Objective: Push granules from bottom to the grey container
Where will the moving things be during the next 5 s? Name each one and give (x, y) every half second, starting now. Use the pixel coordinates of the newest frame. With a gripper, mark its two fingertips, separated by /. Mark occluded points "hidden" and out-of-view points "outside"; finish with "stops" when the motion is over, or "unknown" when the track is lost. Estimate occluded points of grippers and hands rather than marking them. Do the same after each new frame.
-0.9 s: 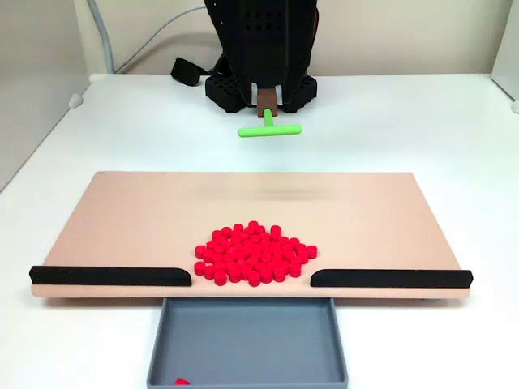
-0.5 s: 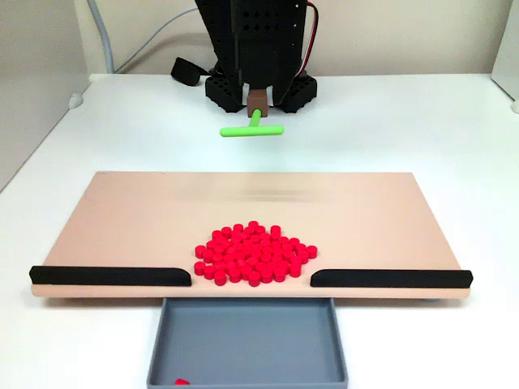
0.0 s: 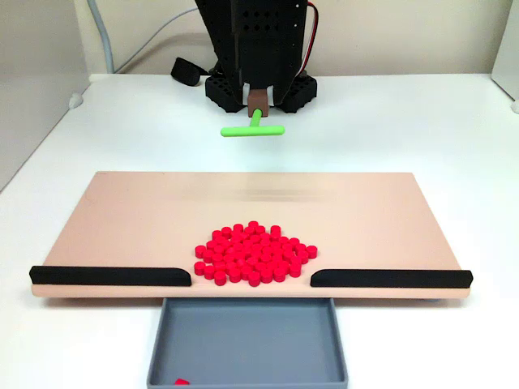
green T-shaped pusher with brown handle: (256, 116) (254, 121) (251, 128) (250, 131) (244, 148) (246, 168) (248, 186) (250, 197) (252, 207) (252, 219) (250, 229)
red granules: (253, 254) (253, 254) (253, 254) (253, 254) (253, 254) (253, 254) (253, 255) (253, 257) (254, 259) (253, 271) (251, 286)
gripper: (268, 106)/(255, 106) (267, 107)/(253, 107) (263, 117)/(251, 117) (261, 117)/(249, 117) (257, 133)/(246, 132) (257, 160)/(244, 160) (261, 176)/(249, 176) (261, 195)/(250, 195) (260, 204)/(248, 204) (260, 217)/(247, 217) (257, 227)/(245, 227)

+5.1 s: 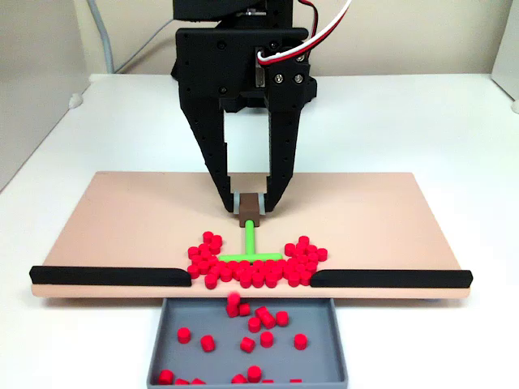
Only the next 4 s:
green T-shaped pusher with brown handle: (250, 230) (249, 235) (248, 241) (245, 250) (244, 238) (248, 201) (252, 163) (251, 141) (244, 143)
red granules: (251, 289) (250, 297) (251, 306) (250, 314) stops
gripper: (257, 229)/(243, 229) (256, 232)/(242, 232) (255, 239)/(243, 238) (254, 249)/(240, 248) (259, 228)/(245, 228) (268, 174)/(254, 173) (268, 139)/(256, 139) (264, 131)/(250, 131) (259, 136)/(245, 136)

